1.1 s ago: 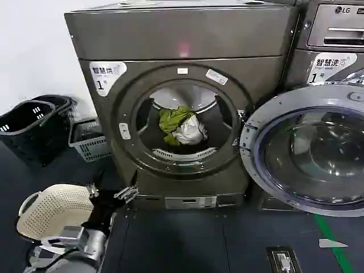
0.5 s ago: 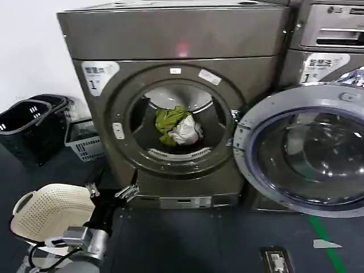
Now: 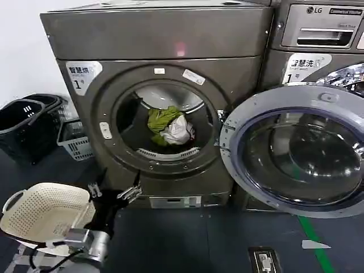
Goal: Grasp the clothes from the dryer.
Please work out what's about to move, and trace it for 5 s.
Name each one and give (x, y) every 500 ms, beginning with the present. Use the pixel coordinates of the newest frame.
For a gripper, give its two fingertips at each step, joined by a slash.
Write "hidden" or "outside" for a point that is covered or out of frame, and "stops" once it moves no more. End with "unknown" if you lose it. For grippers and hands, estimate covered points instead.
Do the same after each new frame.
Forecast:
white garment: (177, 131) (168, 131) (168, 136) (167, 142) (167, 147) (167, 150) (166, 156) (166, 165) (165, 173) stops
olive green garment: (164, 123) (155, 123) (154, 127) (153, 131) (152, 135) (152, 137) (151, 143) (148, 152) (147, 160) (146, 159) hidden
black two-finger gripper: (106, 167)/(139, 169) (109, 165)/(142, 168) (111, 165)/(144, 169) (113, 165)/(145, 169) (114, 165)/(147, 169) (115, 165)/(148, 169) (115, 165)/(148, 169) (115, 165)/(148, 169) (115, 166)/(148, 170) (126, 153)/(154, 158) (139, 149)/(163, 155)

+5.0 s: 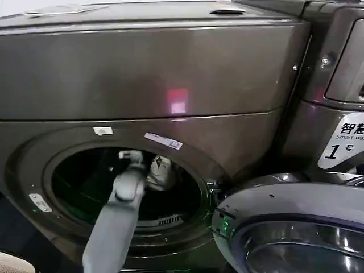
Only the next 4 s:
white garment: (163, 173) (163, 173) (163, 173) (156, 174) (151, 173) (154, 173) (159, 166) (159, 159) hidden
olive green garment: hidden hidden (146, 159) hidden hidden hidden hidden (155, 167) (157, 165)
black two-finger gripper: (139, 149)/(163, 155) (145, 151)/(168, 159) (149, 160)/(172, 167) (148, 170)/(165, 175) (152, 173)/(158, 176) (154, 172)/(159, 175) (155, 159)/(160, 161) (149, 147)/(154, 149) (143, 143)/(148, 145)

